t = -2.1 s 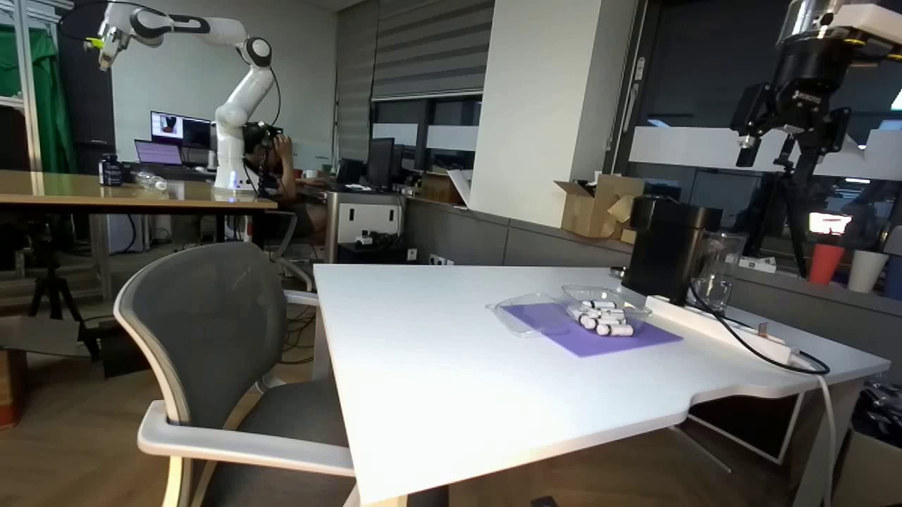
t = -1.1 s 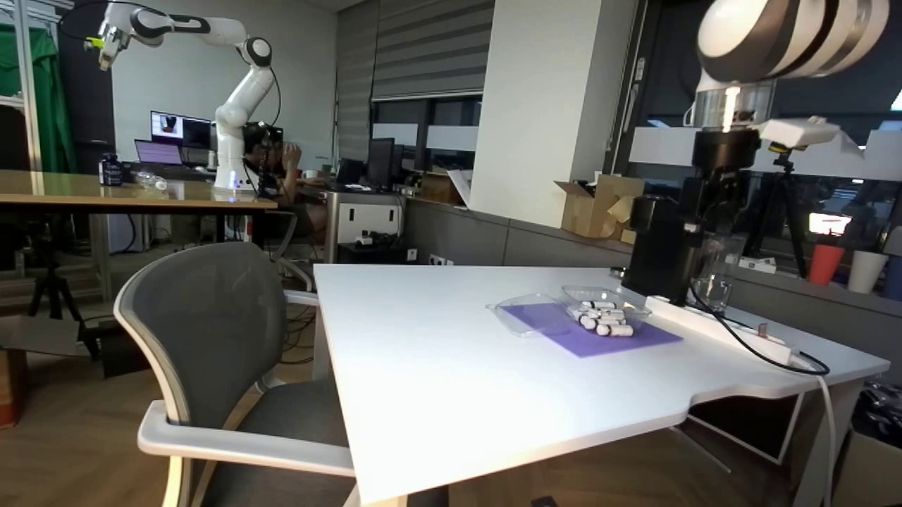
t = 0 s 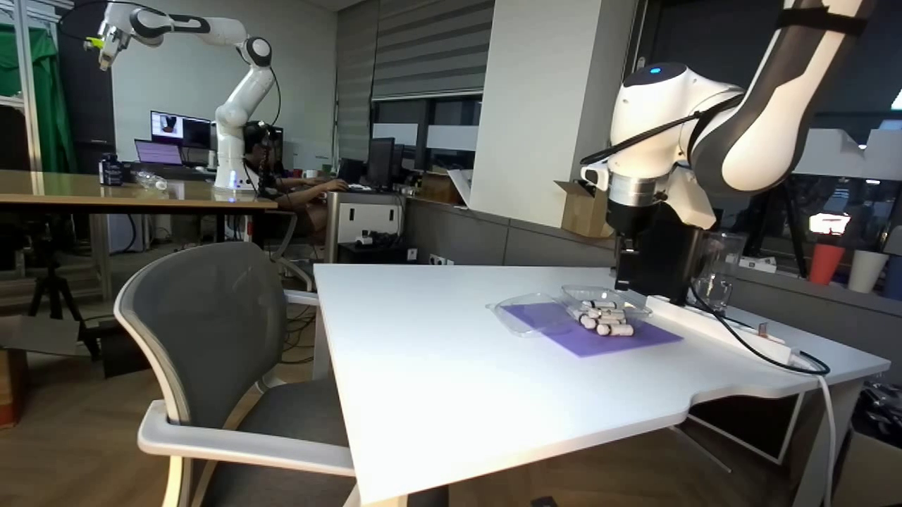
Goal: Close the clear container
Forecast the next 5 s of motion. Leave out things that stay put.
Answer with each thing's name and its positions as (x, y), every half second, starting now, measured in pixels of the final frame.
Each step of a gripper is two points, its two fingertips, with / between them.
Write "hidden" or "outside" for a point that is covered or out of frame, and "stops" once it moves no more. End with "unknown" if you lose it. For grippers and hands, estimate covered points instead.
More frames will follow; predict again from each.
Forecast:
gripper: (617, 255)/(619, 286) (618, 254)/(620, 285) (584, 239)/(594, 275) (556, 261)/(568, 301) (542, 284)/(555, 326) (536, 291)/(549, 333) (528, 293)/(542, 334) (522, 294)/(535, 335) (510, 289)/(522, 330) (510, 286)/(522, 326) (527, 294)/(539, 334)

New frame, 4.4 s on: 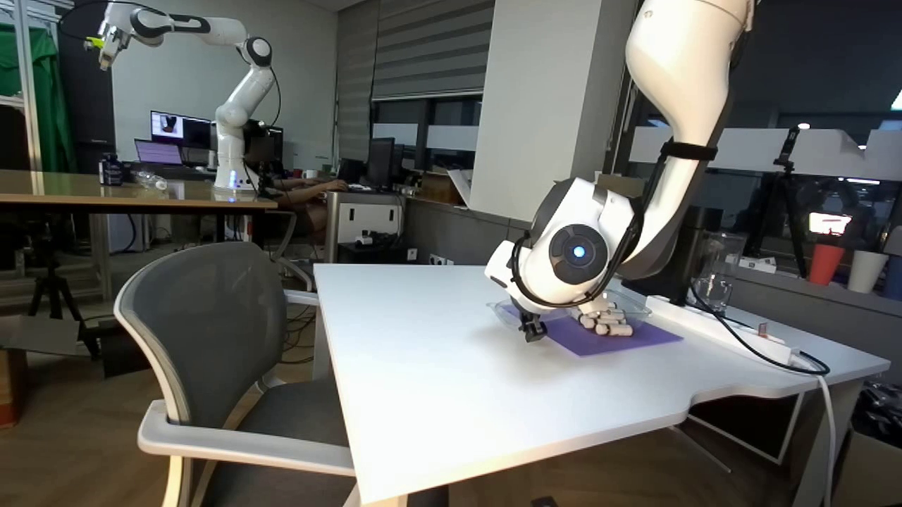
clear plastic hinged container: (574, 313) (571, 313) (571, 313) (571, 313) (571, 311) (573, 307) (577, 299) (584, 293) (597, 292) (604, 307) (605, 308)
gripper: (509, 286)/(521, 327) (524, 292)/(536, 333) (530, 294)/(541, 334) (509, 286)/(520, 326) (487, 273)/(499, 312) (507, 268)/(520, 306) (515, 247)/(527, 284) (527, 221)/(538, 258) (580, 212)/(588, 249) (636, 206)/(640, 242) (666, 223)/(664, 256)

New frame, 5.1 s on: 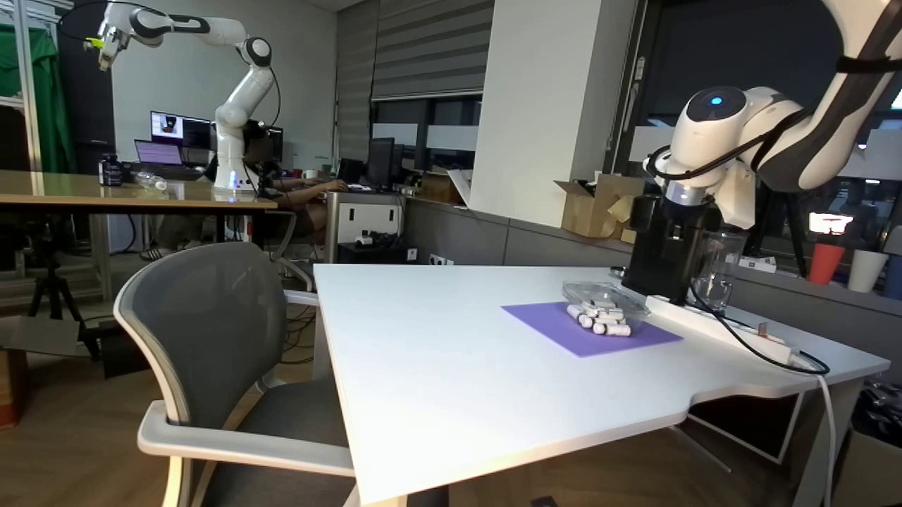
gripper: (670, 227)/(665, 258) (663, 254)/(650, 278) (645, 252)/(626, 270) (644, 257)/(624, 276) (643, 275)/(624, 293) (642, 282)/(624, 299) (651, 289)/(634, 304) (662, 296)/(645, 308) (669, 297)/(653, 309) (672, 300)/(656, 312) (671, 306)/(657, 319)

